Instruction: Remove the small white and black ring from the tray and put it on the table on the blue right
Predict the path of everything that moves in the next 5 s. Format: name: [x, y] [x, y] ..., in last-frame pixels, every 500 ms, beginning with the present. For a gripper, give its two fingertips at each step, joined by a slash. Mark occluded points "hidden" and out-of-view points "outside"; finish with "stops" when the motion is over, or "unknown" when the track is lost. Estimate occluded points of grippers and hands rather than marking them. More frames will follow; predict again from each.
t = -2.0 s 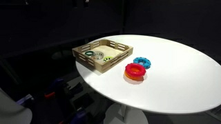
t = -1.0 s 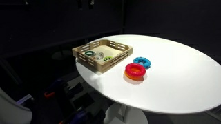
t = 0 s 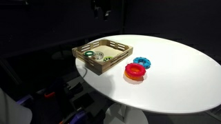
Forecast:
gripper: [105, 21]/[97, 19] [105, 22]/[97, 20] [106, 24]/[98, 21] [107, 32]/[99, 29] [104, 42]/[96, 38] [104, 49]/[96, 44] [105, 52]/[97, 47] [105, 55]/[97, 50] [104, 58]/[96, 53] [104, 59]/[96, 54] [106, 60]/[97, 55]

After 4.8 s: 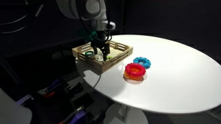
small black and white ring: [107, 60] [107, 60] [107, 60] [107, 57] [109, 53] [111, 50] [121, 47] [131, 47] [135, 55] [135, 62] [136, 62]
clear ring with beads: [98, 56] [98, 56] [100, 55] stops
gripper: [105, 60]/[96, 55] [107, 61]/[98, 56] [107, 60]/[100, 57] [107, 57]/[104, 55] [107, 53]/[106, 53] [109, 50]/[108, 50] [117, 47]/[116, 46] [129, 48]/[128, 47] [134, 55]/[133, 55] [137, 58]/[132, 56] [137, 54]/[127, 50]

